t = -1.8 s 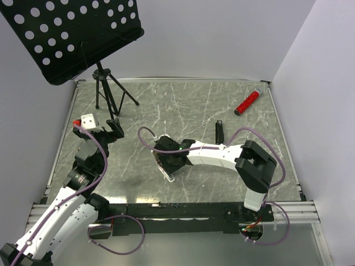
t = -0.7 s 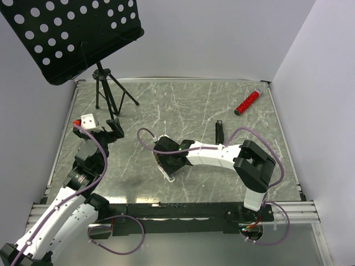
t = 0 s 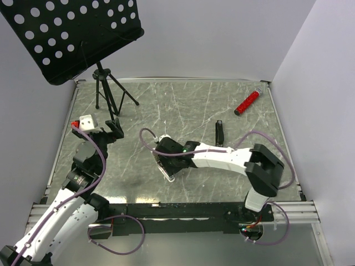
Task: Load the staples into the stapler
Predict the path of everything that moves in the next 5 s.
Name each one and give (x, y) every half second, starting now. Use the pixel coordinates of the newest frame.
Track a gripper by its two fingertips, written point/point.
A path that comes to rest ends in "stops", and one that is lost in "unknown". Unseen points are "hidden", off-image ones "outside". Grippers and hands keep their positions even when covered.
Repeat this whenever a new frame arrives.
white stapler: (163, 165) (163, 165) (163, 165) (163, 165) (163, 165) (160, 167) (159, 168) (161, 171) (162, 173) hidden (163, 173)
robot's left gripper: (96, 122)/(117, 118) (117, 127)/(137, 126) (139, 145)/(155, 143) (140, 152)/(155, 144) (142, 155)/(157, 146) (144, 155)/(155, 149) (148, 154)/(154, 152) (154, 160)/(160, 158) (158, 161)/(165, 160) (158, 169)/(171, 165) (142, 150)/(157, 142)
robot's right gripper: (169, 172)/(175, 168) (169, 169)/(179, 160) (184, 187)/(193, 178) (171, 184)/(179, 176) (167, 181)/(172, 175) (165, 181)/(169, 176) (164, 181)/(168, 177) (165, 181)/(168, 177) (166, 181)/(170, 177) (165, 181)/(169, 177) (166, 188)/(177, 176)

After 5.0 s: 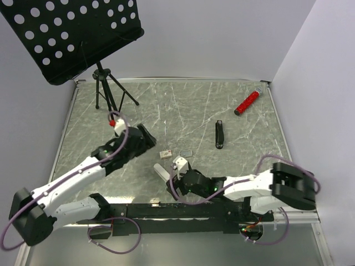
white stapler: (163, 173) (163, 173) (163, 173) (163, 173) (163, 173) (163, 173) (165, 173) (189, 164) (225, 154) (245, 150) (244, 150)
robot's left gripper: (140, 148)/(155, 140) (112, 133)/(131, 126) (104, 132)/(125, 128) (100, 130)/(121, 125) (101, 130)/(121, 124) (99, 129)/(120, 124) (99, 130)/(119, 124) (98, 130)/(118, 124) (96, 129)/(117, 123) stops
robot's right gripper: (167, 188)/(178, 176) (164, 179)/(176, 169) (162, 177)/(170, 170) (165, 174)/(167, 173) (166, 175)/(167, 174) (160, 175)/(170, 167) (158, 179)/(168, 171) (178, 173)/(182, 170) (235, 148)/(240, 149) (241, 147)/(249, 150) (232, 122)/(248, 127)

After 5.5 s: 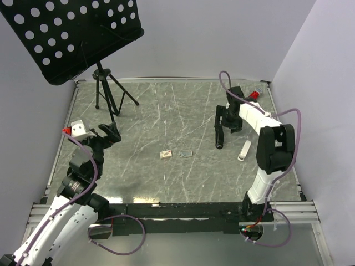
black stapler: (220, 134) (219, 135) (205, 138) (173, 163) (161, 170) (160, 171) (160, 171) (160, 171) (160, 171) (162, 172) (169, 171)
robot's left gripper: (93, 128)/(114, 122) (93, 128)/(113, 122) (96, 128)/(116, 122) (99, 129)/(120, 127) (97, 129)/(118, 133) (127, 124)/(145, 136) (157, 146)/(164, 164) (170, 160)/(171, 178) (172, 165)/(172, 176) (172, 168)/(173, 173) (178, 164)/(179, 170)
robot's right gripper: (217, 130)/(231, 132) (216, 133)/(220, 133) (204, 129)/(209, 128) (169, 162)/(171, 159) (159, 172)/(161, 167) (172, 154)/(183, 143) (197, 154)/(212, 148) (200, 160)/(214, 156) (198, 165)/(211, 161) (194, 166)/(207, 164) (185, 169)/(194, 169)

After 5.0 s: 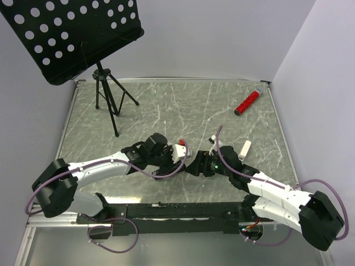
black stapler: (169, 171) (171, 171) (172, 170) (172, 168) (172, 169) (171, 170) (172, 160) (178, 151) (185, 140) (179, 145) (177, 158)
robot's left gripper: (178, 164)/(179, 169) (179, 164)/(181, 169) (180, 163)/(181, 168) (176, 159)/(178, 165) (162, 159)/(165, 163) (148, 161)/(151, 163) (146, 157)/(148, 157) (150, 146)/(152, 145) (158, 127)/(162, 127) (160, 121)/(164, 123) (165, 131)/(167, 135)
robot's right gripper: (185, 169)/(195, 169) (182, 170)/(186, 170) (181, 168)/(181, 168) (180, 165)/(180, 165) (186, 163)/(186, 163) (192, 160)/(193, 160) (200, 150)/(200, 151) (206, 150)/(206, 150) (205, 154)/(209, 162) (202, 157)/(213, 148) (186, 165)/(192, 152)

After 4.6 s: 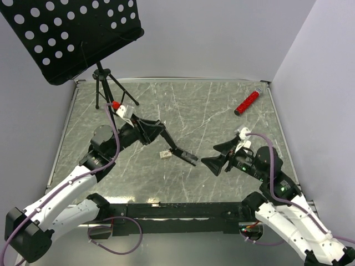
black stapler: (176, 147) (177, 160) (172, 163) (170, 165) (170, 168) (171, 173) (162, 175) (152, 175) (149, 175) stops
robot's left gripper: (161, 123)/(164, 126) (165, 132)/(167, 137) (165, 135)/(166, 140) (165, 135)/(166, 140) (156, 137)/(158, 141) (139, 144)/(148, 148) (105, 137)/(120, 131) (80, 141)/(99, 133) (81, 142)/(102, 135) (83, 140)/(104, 134) (85, 140)/(106, 134)
robot's right gripper: (201, 158)/(212, 147) (185, 166)/(190, 153) (177, 165)/(177, 153) (166, 171)/(166, 160) (166, 170)/(166, 168) (171, 174)/(172, 172) (160, 181)/(161, 177) (149, 176)/(151, 173) (148, 167)/(155, 157) (182, 147)/(188, 144) (181, 152)/(186, 150)

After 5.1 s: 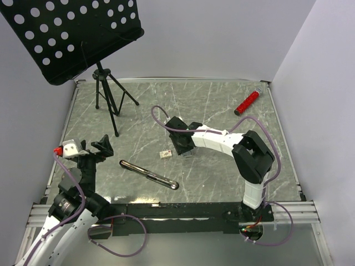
robot's right gripper: (181, 152)/(185, 150) (181, 155)/(185, 153) (182, 154)/(184, 153) (184, 154)/(189, 152) (184, 153)/(189, 151) (182, 152)/(186, 149) (182, 154)/(186, 151) (183, 154)/(185, 151) (184, 153)/(185, 152) (183, 151)/(183, 150) (182, 161)/(183, 160)

